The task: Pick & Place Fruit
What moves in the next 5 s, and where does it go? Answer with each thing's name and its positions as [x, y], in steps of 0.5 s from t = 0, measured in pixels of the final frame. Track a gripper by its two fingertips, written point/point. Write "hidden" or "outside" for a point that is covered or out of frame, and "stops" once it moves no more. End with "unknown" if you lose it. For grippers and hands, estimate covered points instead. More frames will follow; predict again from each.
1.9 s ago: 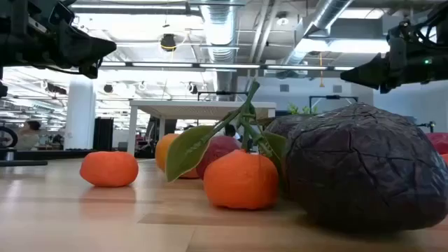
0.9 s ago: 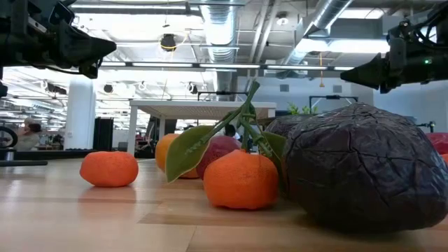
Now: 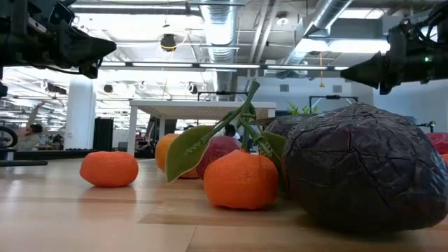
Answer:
red collapsible colander: hidden hidden hidden hidden hidden [354, 137] [305, 118] [245, 96] [208, 77] [207, 79] [206, 83]
robot's right gripper: [340, 71]/[340, 72] [342, 49]/[341, 51] [326, 91]/[330, 96] [311, 130]/[315, 130] [308, 141]/[307, 141] [329, 131]/[329, 132] [288, 60]/[288, 61] [233, 62]/[234, 63] [229, 74]/[230, 75] [228, 74]/[230, 77] [223, 73]/[225, 75]

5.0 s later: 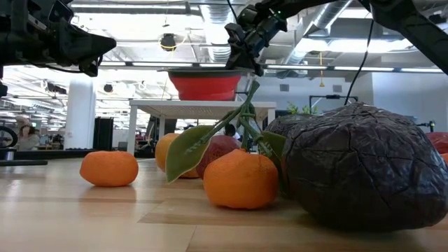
large yellow-orange fruit: [182, 156] [182, 156] [182, 156] [182, 156] [182, 156] [182, 156] [182, 156] [182, 156] [182, 156] [182, 156] [169, 150]
robot's left gripper: [116, 45]/[115, 44] [116, 44]/[115, 44] [116, 44]/[115, 44] [116, 44]/[115, 43] [116, 44]/[115, 43] [116, 43]/[115, 42] [123, 35]/[123, 34] [168, 76]/[167, 75] [195, 72]/[187, 48] [208, 115]/[224, 107] [193, 147]/[216, 140]
robot's right gripper: [223, 73]/[225, 75] [216, 75]/[223, 84] [224, 64]/[230, 71] [261, 37]/[263, 40] [284, 25]/[284, 30] [247, 63]/[247, 70] [251, 74]/[255, 78] [258, 69]/[262, 72] [266, 62]/[269, 66] [271, 66]/[273, 69] [273, 75]/[275, 78]

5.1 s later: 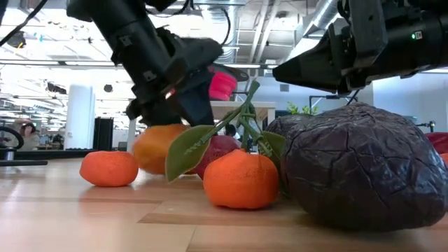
large yellow-orange fruit: [167, 149] [149, 150] [167, 95] [215, 22] [206, 50] hidden hidden hidden hidden hidden hidden
robot's left gripper: [192, 152]/[214, 147] [185, 164]/[197, 164] [209, 98]/[213, 89] [238, 10]/[243, 2] [221, 52]/[224, 53] [218, 82]/[222, 85] [218, 79]/[222, 83] [215, 60]/[220, 64] outside [134, 44]/[100, 20] [141, 156]/[101, 162]
robot's right gripper: [273, 76]/[275, 79] [273, 78]/[275, 80] [274, 78]/[276, 81] [266, 64]/[268, 68] [259, 56]/[263, 58] [260, 48]/[265, 50] [267, 28]/[272, 30] [274, 21]/[278, 23] [288, 8]/[291, 13] outside/[293, 6] [264, 28]/[268, 33]

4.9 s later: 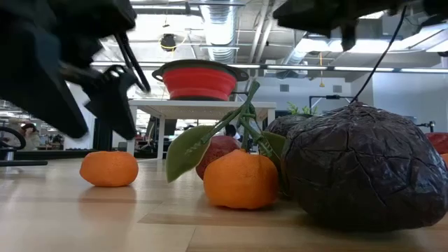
small leafless tangerine: [109, 169] [111, 168] [114, 168] [115, 168] [121, 167] [161, 97] [191, 52] [199, 48] hidden hidden hidden
robot's left gripper: [137, 145]/[94, 147] [149, 153]/[120, 153] [144, 150]/[119, 152] [129, 172]/[98, 179] [137, 182]/[110, 191] [159, 157]/[148, 157] [201, 36]/[205, 24] [195, 76]/[203, 72] [180, 92]/[189, 87] [179, 92]/[192, 85] [185, 68]/[197, 59]
robot's right gripper: [271, 20]/[275, 26] [256, 30]/[260, 34] outside outside outside outside [223, 47]/[226, 53] [250, 73]/[251, 76] [254, 64]/[256, 67] [254, 65]/[256, 68] [256, 41]/[257, 45]

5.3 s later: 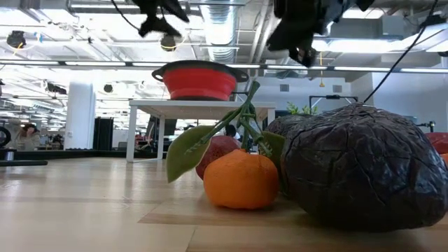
dark avocado: hidden hidden hidden hidden hidden [190, 151] [174, 99] [190, 30] [194, 33] hidden hidden
robot's left gripper: [181, 33]/[188, 20] [153, 10]/outside [139, 21]/[137, 2] [139, 23]/[137, 4] [136, 37]/[135, 19] [136, 37]/[136, 18] [136, 38]/[136, 19] [138, 39]/[139, 21] [140, 38]/[140, 21] [141, 35]/[141, 18] [152, 29]/[153, 11]
robot's right gripper: [268, 44]/[268, 50] [280, 101]/[306, 127] [258, 148]/[286, 157] [218, 145]/[239, 153] [197, 140]/[203, 142] [169, 164]/[178, 163] [164, 115]/[171, 123] outside/[201, 17] [184, 55]/[196, 69] [189, 66]/[201, 80] [200, 67]/[214, 80]

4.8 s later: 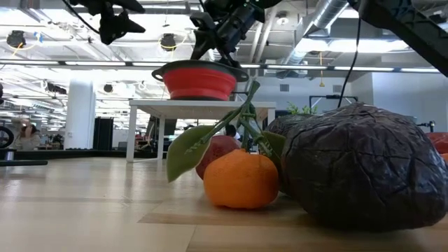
red-yellow apple: [438, 157] [438, 157] [438, 157] [438, 157] hidden [383, 100] [299, 63] [216, 27] [216, 31] stops
robot's left gripper: [146, 30]/[146, 13] [156, 37]/[158, 20] [160, 43]/[163, 27] [167, 57]/[171, 43] [169, 58]/[172, 43] [171, 55]/[174, 40] [186, 20]/[182, 6] [201, 39]/[205, 1] [218, 51]/[224, 16] [222, 48]/[227, 22] [222, 49]/[227, 22]
robot's right gripper: [191, 66]/[204, 82] [225, 23]/[231, 36] [341, 9]/[338, 48] outside outside outside/[432, 159] [275, 50]/[279, 86] [203, 10]/[204, 39] [202, 26]/[207, 42] [203, 29]/[208, 44] [207, 28]/[213, 51]

